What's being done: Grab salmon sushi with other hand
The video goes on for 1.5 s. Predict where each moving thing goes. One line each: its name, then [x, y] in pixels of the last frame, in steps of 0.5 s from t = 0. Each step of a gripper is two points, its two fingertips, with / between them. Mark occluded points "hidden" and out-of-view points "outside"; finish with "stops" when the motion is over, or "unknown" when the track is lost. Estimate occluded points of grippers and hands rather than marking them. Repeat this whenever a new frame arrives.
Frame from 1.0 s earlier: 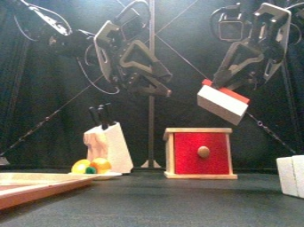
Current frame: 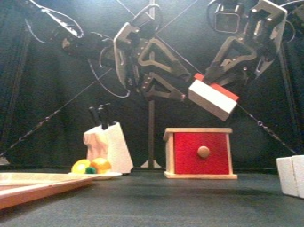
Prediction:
left gripper: [190, 77]/[184, 98] [198, 79]/[190, 101] [210, 91]/[200, 109] [210, 95]/[200, 102]

